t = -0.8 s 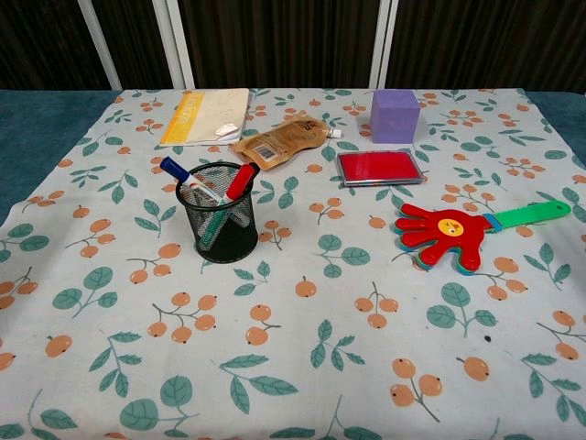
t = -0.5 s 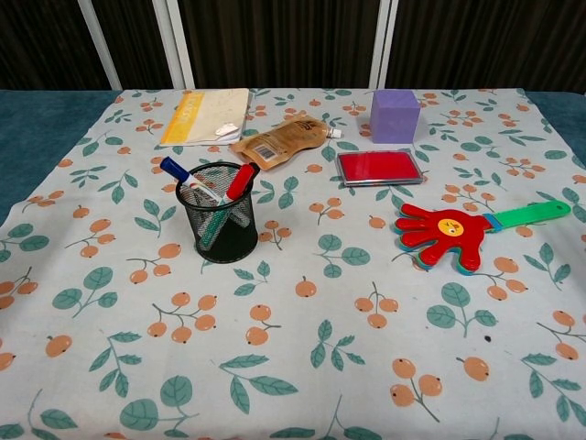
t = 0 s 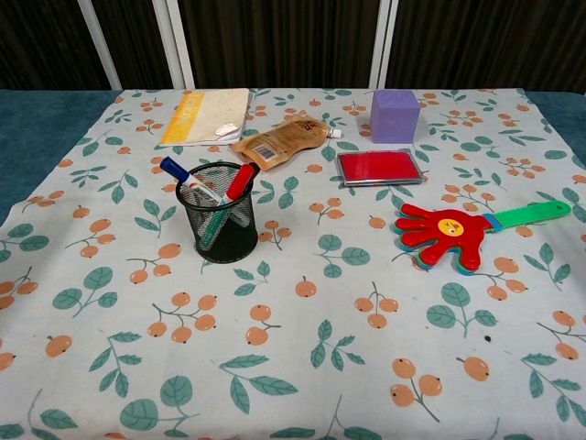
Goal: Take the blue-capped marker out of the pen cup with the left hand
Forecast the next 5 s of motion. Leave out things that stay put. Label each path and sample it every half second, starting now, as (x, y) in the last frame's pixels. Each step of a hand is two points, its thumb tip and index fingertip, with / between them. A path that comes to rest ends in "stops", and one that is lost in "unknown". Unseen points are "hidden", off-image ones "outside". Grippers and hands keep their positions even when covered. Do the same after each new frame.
blue-capped marker: (203, 192) (203, 192) (203, 192) (203, 192) (203, 192) (203, 192) (203, 192) (203, 192) (205, 190) (197, 155) (131, 104)
left robot hand: outside outside outside (102, 166)/(137, 108) (143, 170)/(163, 133) (169, 179)/(181, 151) (169, 175)/(180, 155) (169, 176)/(175, 160) (174, 170)/(178, 157) (162, 131)/(168, 116) (91, 76)/(91, 57)

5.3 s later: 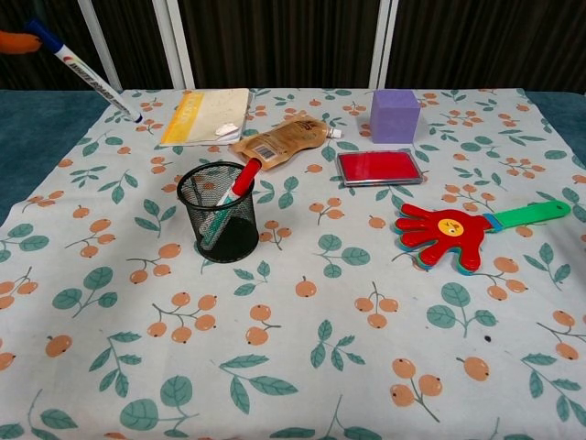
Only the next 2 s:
blue-capped marker: (83, 71) (127, 105) (179, 159) (168, 185) (160, 203)
left robot hand: (39, 42)/(36, 20) (90, 84)/(92, 64) (150, 138)/(155, 126) (107, 138)/(129, 82) outside

